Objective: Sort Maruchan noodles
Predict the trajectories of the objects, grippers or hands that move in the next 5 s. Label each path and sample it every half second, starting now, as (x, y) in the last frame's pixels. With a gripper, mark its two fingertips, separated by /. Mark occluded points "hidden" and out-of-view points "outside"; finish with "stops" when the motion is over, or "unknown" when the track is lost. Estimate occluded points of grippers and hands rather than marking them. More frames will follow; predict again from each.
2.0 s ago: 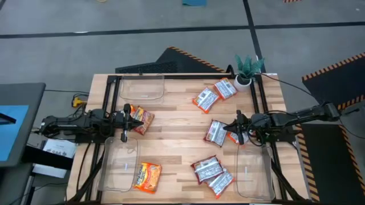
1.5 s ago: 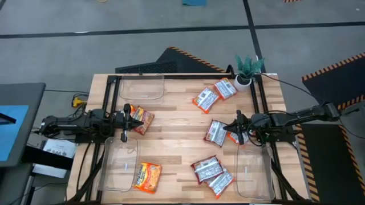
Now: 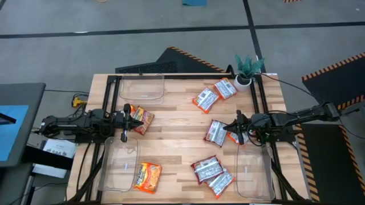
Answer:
robot's right gripper: (223, 129)/(223, 128) (223, 129)/(223, 128) (223, 129)/(223, 128) (223, 129)/(223, 128) (223, 129)/(223, 128) (223, 129)/(223, 128) (223, 129)/(223, 128) (223, 129)/(223, 128) (223, 129)/(223, 128) (229, 109)/(229, 108) (203, 101)/(203, 100)

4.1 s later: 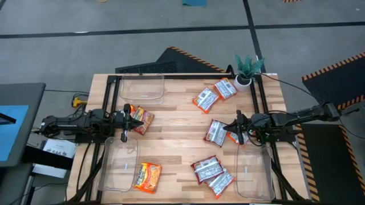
orange ramen packet: (206, 100) (206, 100) (206, 100) (206, 100) (207, 100) (210, 105) (224, 130) (238, 156) (250, 165) stops
robot's right gripper: (223, 129)/(223, 128) (230, 111)/(230, 110) (200, 100)/(201, 99) (202, 99)/(209, 96) (205, 98)/(211, 97) (208, 99)/(208, 99) (208, 111)/(208, 111) (236, 154)/(236, 154) (256, 161)/(256, 160) (255, 157)/(256, 156) (256, 157)/(258, 156)

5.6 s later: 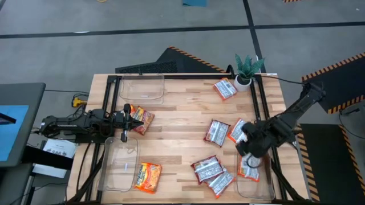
orange ramen packet: (241, 132) (241, 132) (241, 132) (241, 131) (239, 130) (236, 128) (260, 171) (254, 171) (249, 170) stops
robot's right gripper: (238, 146)/(244, 143) (239, 123)/(247, 121) (240, 127)/(247, 124) (240, 126)/(243, 125) (240, 123)/(240, 123) (238, 122)/(238, 122) (258, 160)/(258, 160) (257, 163)/(258, 162) (236, 138)/(239, 136) (219, 103)/(228, 101) (218, 95)/(227, 95)

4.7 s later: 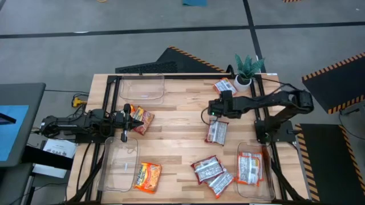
orange ramen packet: (225, 89) (225, 88) (225, 89) (220, 95) (220, 114) (236, 147) (254, 162) (254, 165) stops
robot's right gripper: (218, 99)/(227, 98) (219, 94)/(227, 93) (220, 93)/(226, 92) (219, 97)/(219, 97) (218, 127)/(218, 127) (240, 162)/(240, 162) (262, 165)/(263, 165) (258, 162)/(261, 160) (220, 145)/(226, 139) (195, 126)/(201, 119) (196, 122)/(202, 116)

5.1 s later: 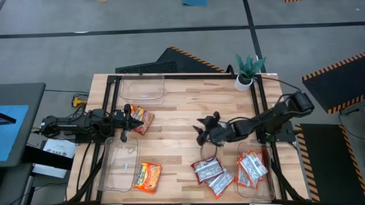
red and yellow ramen packet: (142, 120) (142, 120) (142, 120) (143, 120) (143, 120) (145, 122) (145, 123) (145, 123) (148, 123) (150, 121) (151, 118)
robot's left gripper: (144, 124)/(144, 124) (144, 116)/(145, 119) (136, 110)/(140, 115) (135, 110)/(139, 114) (137, 115)/(139, 116) (144, 114)/(144, 114) (147, 120)/(147, 121) (145, 114)/(149, 120) (145, 116)/(149, 122) (148, 119)/(148, 119) (150, 115)/(150, 115)
robot's right gripper: (192, 125)/(197, 119) (188, 121)/(191, 115) (184, 124)/(187, 117) stops

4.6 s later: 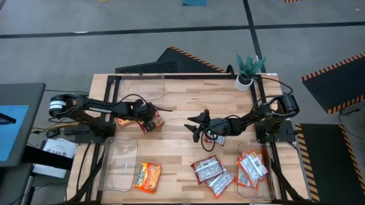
red and yellow ramen packet: (151, 121) (152, 117) (144, 99) (136, 80) (139, 92) stops
orange ramen packet: (128, 116) (128, 116) (128, 116) (128, 116) (128, 116) (128, 116) (128, 116) (127, 115) (126, 115) (125, 114) (139, 121)
robot's left gripper: (148, 119)/(148, 119) (149, 111)/(149, 111) (138, 83)/(138, 83) (135, 77)/(135, 77) (134, 78)/(138, 81) (130, 108)/(133, 113) (129, 120)/(131, 125) (132, 117)/(134, 122) (132, 116)/(135, 121) (130, 115)/(133, 120) (133, 120)/(133, 120)

